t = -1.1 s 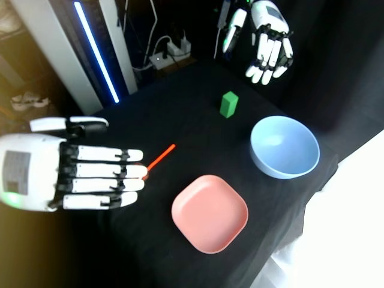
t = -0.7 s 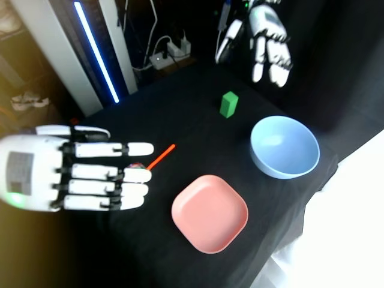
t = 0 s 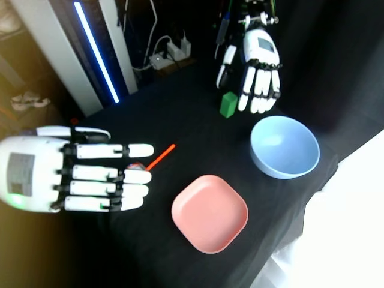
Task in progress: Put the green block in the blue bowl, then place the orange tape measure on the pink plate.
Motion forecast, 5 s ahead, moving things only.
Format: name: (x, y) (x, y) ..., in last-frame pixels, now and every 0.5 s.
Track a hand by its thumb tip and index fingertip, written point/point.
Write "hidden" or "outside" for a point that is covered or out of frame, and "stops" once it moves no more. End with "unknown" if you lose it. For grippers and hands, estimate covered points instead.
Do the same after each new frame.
green block: (229, 104) (229, 104) (230, 104) (233, 103) (246, 92) (274, 112) (273, 141) (275, 150) (278, 150) stops
left robot hand: (110, 137)/(153, 150) (110, 137)/(153, 149) (110, 137)/(153, 149) (110, 137)/(154, 149) (111, 136)/(155, 149) (113, 139)/(157, 153) (115, 139)/(159, 154) (117, 143)/(161, 157) (118, 149)/(163, 160) (119, 154)/(163, 164) (122, 162)/(150, 167)
right robot hand: (218, 87)/(241, 110) (219, 96)/(236, 118) (222, 98)/(234, 117) (226, 98)/(233, 114) (236, 87)/(244, 101) (263, 106)/(281, 125) (258, 125)/(284, 158) (246, 116)/(276, 149) (232, 96)/(265, 121) (219, 78)/(254, 96) (215, 77)/(249, 96)

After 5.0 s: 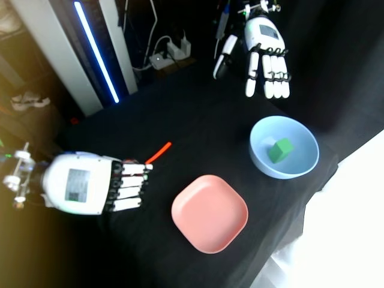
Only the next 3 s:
orange tape measure: (131, 170) (120, 167) (157, 182) (187, 192) (205, 197) (200, 204) (200, 204)
left robot hand: (123, 162)/(151, 167) (112, 157)/(143, 166) (149, 171)/(183, 181) (181, 180)/(215, 191) (203, 182)/(234, 196) (178, 145)/(244, 169) (144, 112)/(218, 133)
right robot hand: (215, 77)/(249, 96) (214, 77)/(248, 98) (214, 76)/(247, 97) (213, 76)/(247, 97) (211, 77)/(245, 99) (215, 71)/(254, 82) (221, 61)/(267, 59)

